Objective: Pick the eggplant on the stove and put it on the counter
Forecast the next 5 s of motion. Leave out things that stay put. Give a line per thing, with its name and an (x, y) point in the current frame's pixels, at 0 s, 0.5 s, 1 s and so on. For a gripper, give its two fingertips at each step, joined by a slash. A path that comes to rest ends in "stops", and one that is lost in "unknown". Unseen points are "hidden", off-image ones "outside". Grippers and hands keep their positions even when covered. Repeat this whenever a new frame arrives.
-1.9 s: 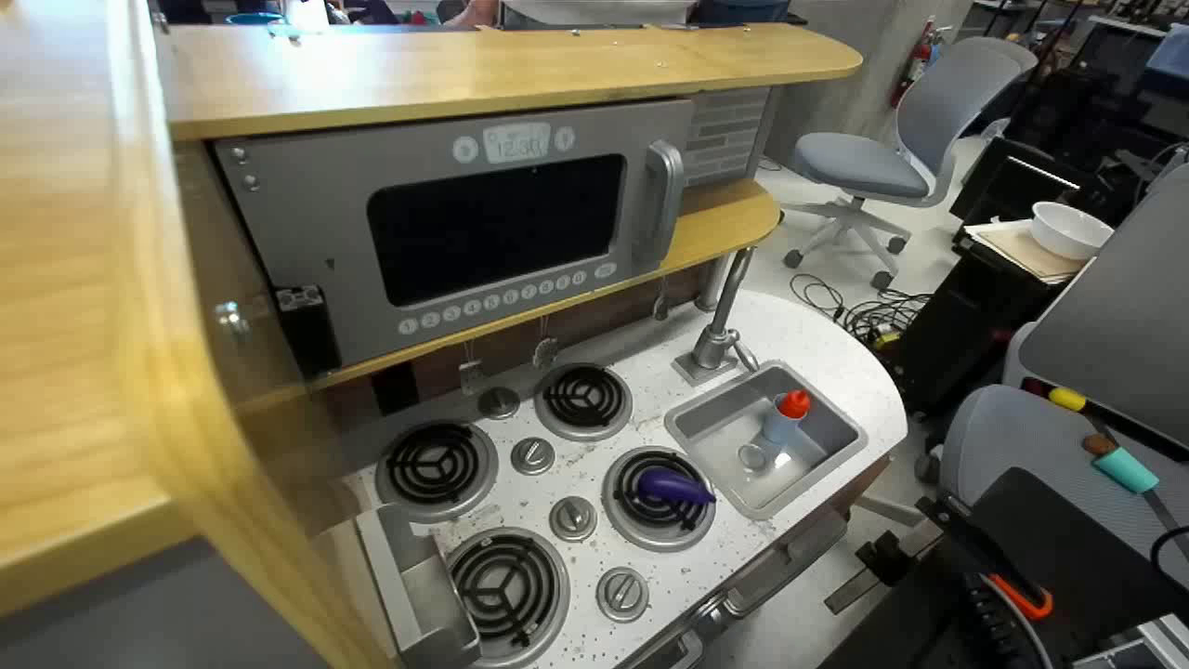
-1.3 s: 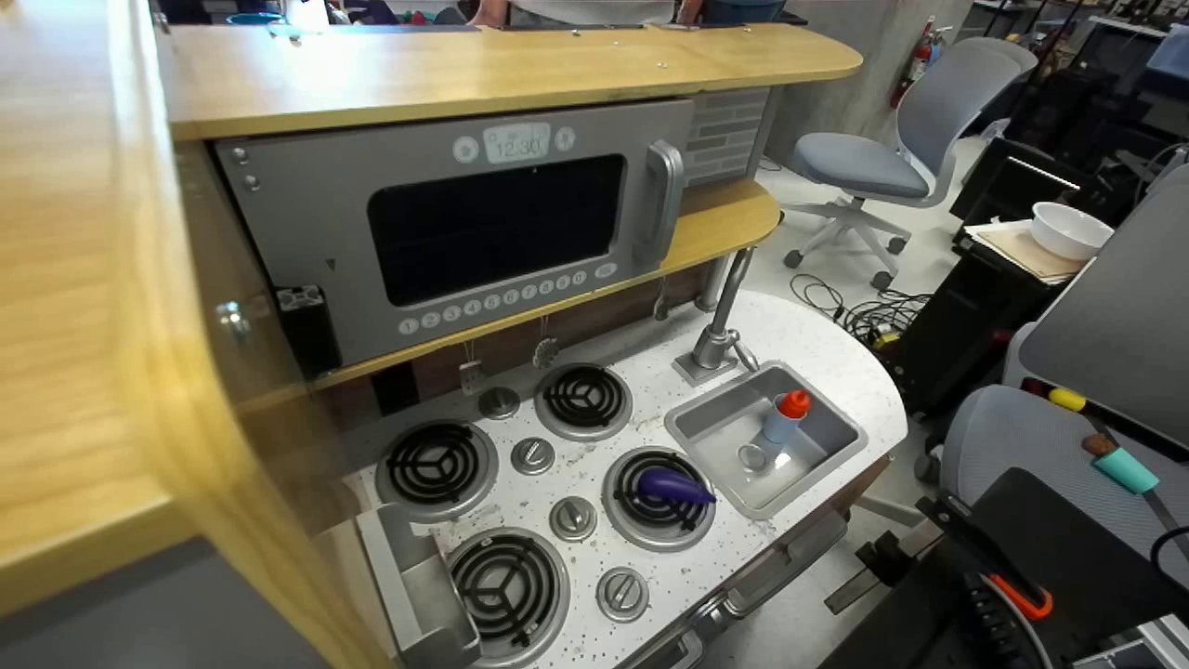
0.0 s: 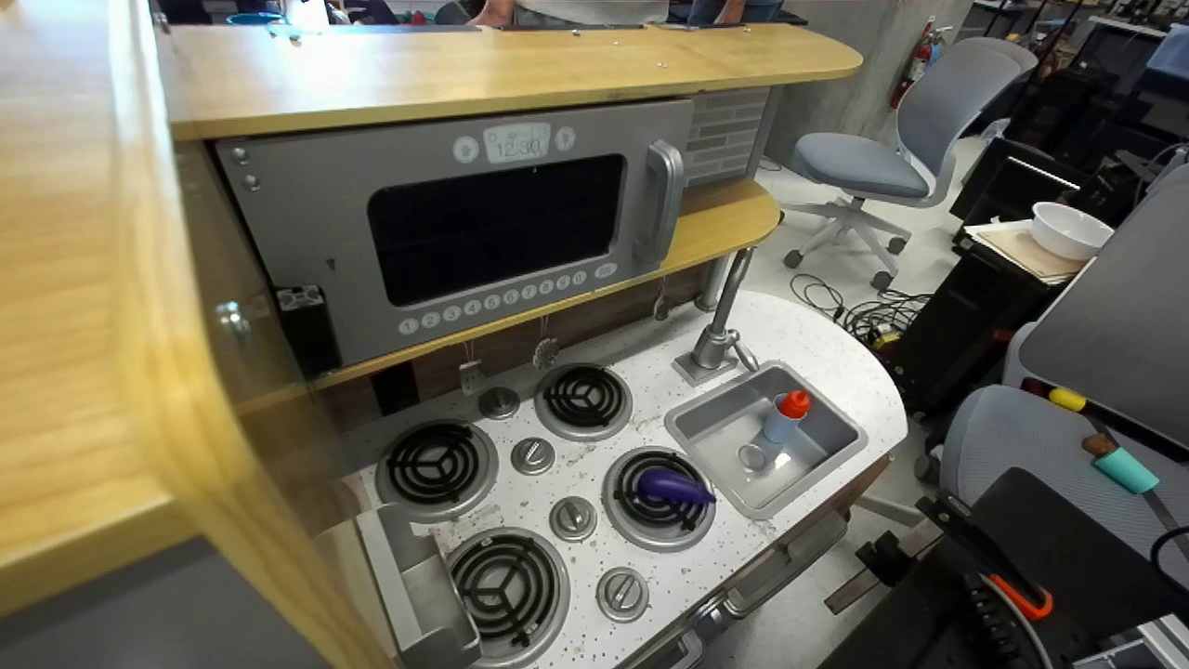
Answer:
gripper: outside outside outside (1082, 231)/(1064, 295) (949, 310)/(925, 380) (863, 365)/(836, 432) (828, 398)/(797, 461) (793, 432)/(761, 492) (760, 449)/(723, 506) (732, 465)/(694, 519) (717, 473)/(678, 526)

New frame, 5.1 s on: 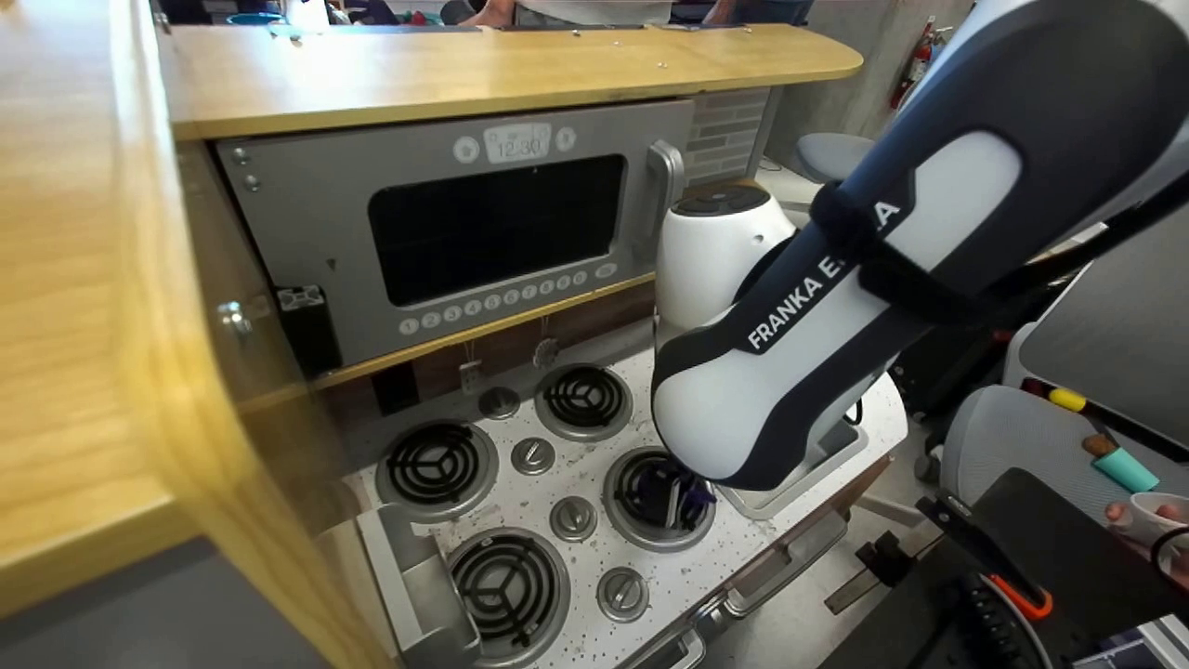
purple toy eggplant: (674, 487) (676, 488) (707, 461) (746, 426) (816, 369) (874, 322) (883, 325) (885, 345) (886, 368) (885, 383) (879, 374)
gripper: (713, 468)/(673, 519) (696, 475)/(666, 514) (680, 479)/(666, 497) (706, 452)/(693, 470) (827, 351)/(812, 364) (891, 313)/(870, 320) (892, 315)/(870, 319) (887, 350)/(864, 352) (897, 393)/(872, 395) (902, 391)/(877, 391) (892, 378)/(868, 379)

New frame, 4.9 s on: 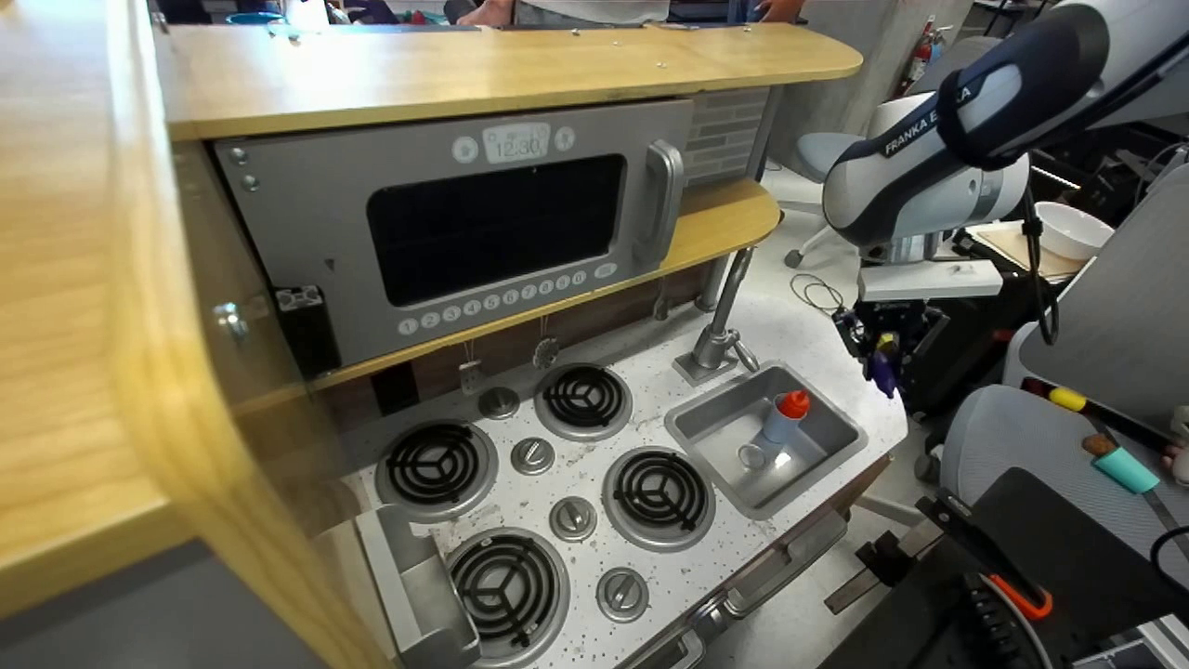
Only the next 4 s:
purple toy eggplant: (881, 372) (875, 382) (879, 391) (872, 368) (852, 351) (828, 357) (814, 359) stops
gripper: (895, 377)/(871, 378) (890, 387)/(866, 389) (897, 399)/(873, 401) (884, 374)/(861, 377) (861, 336)/(841, 339) (833, 353)/(814, 356) (832, 355)/(806, 358) (879, 291)/(823, 298) (978, 266)/(919, 275)

